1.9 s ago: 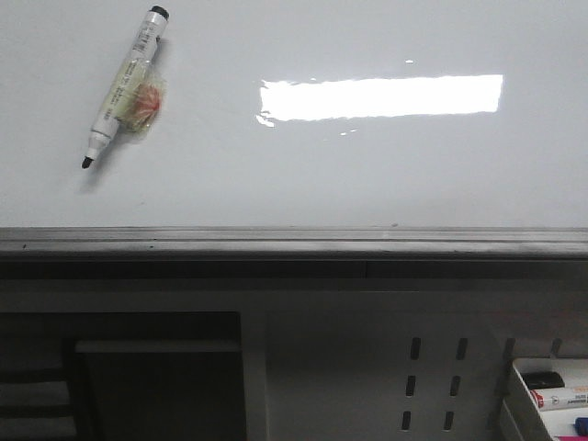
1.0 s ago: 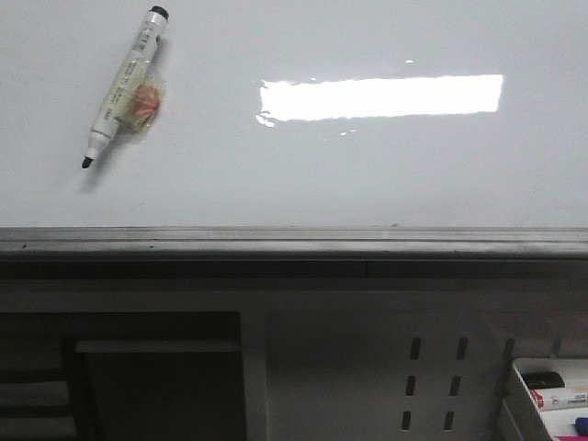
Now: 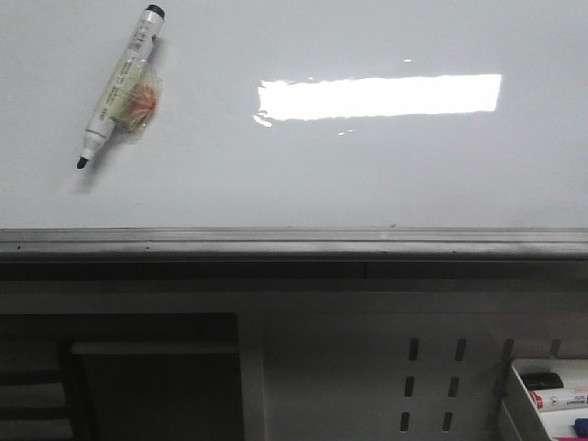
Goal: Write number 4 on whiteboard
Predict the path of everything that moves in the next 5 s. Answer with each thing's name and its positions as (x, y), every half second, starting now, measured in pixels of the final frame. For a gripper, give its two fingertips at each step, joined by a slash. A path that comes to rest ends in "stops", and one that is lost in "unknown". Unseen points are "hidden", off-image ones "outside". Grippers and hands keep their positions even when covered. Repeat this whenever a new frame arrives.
white marker with taped red magnet: (128, 90) (128, 90) (128, 90) (128, 90) (128, 90) (129, 92) (192, 87) (311, 85) (347, 93) (353, 98) (352, 100)
left gripper: outside outside (55, 23)/(6, 50) (97, 55)/(46, 76) (137, 85)/(91, 98) (142, 96)/(107, 102) (194, 105)/(167, 105) (298, 121)/(270, 116) (334, 134)/(304, 126) stops
right gripper: outside outside outside outside outside outside (559, 4)/(564, 20) (510, 16)/(520, 40) (465, 12)/(436, 77) (429, 21)/(396, 94) (394, 44)/(389, 96)

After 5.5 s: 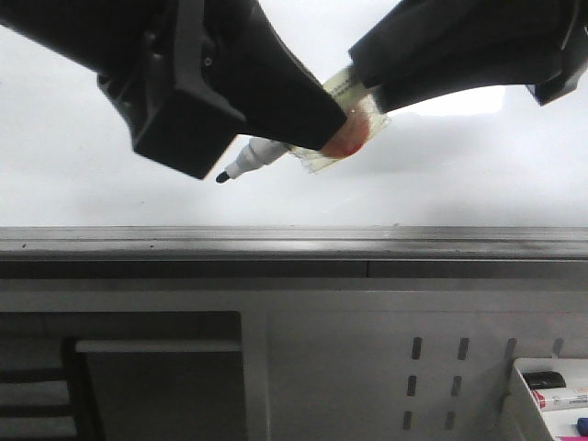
white marker with taped red magnet: (352, 103) (395, 40) (411, 5) (388, 12) (369, 27) (390, 45) (411, 50) (408, 51) (377, 107) (356, 68) (342, 14)
right gripper: (358, 66)/(382, 99) outside outside outside (383, 10)/(403, 25) (402, 25)/(424, 41) (425, 31)/(448, 46) (420, 33)/(447, 49) (384, 91)/(410, 104) (378, 50)/(401, 63) (401, 2)/(415, 7)

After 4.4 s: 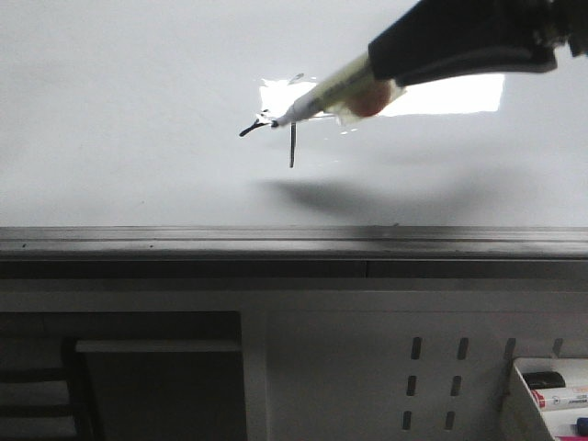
white marker with taped red magnet: (359, 81) (342, 16) (343, 8) (348, 8) (353, 14) (358, 17) (364, 22) (266, 13) (144, 7) (121, 50) (141, 62)
left gripper: outside outside (333, 22)/(294, 17) (343, 45)/(304, 36) (349, 61)/(312, 50) (348, 59)/(313, 51) (346, 63)/(315, 56) outside outside (152, 36)/(119, 71) (189, 41)/(146, 82)
right gripper: (372, 62)/(398, 77) (401, 2)/(415, 7) outside outside (425, 0)/(437, 0) (427, 0)/(438, 3) (429, 0)/(440, 6) outside outside outside outside

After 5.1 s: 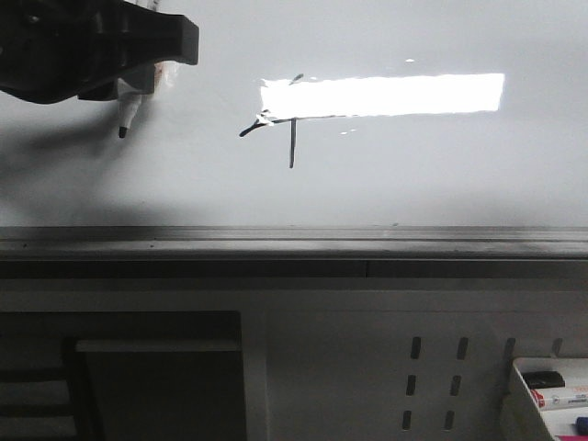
white marker with taped red magnet: (145, 61) (147, 62) (142, 67) (137, 72) stops
left gripper: (194, 42)/(149, 81) (198, 45)/(152, 81) (182, 40)/(138, 64) (166, 35)/(125, 48) outside outside outside outside outside outside outside

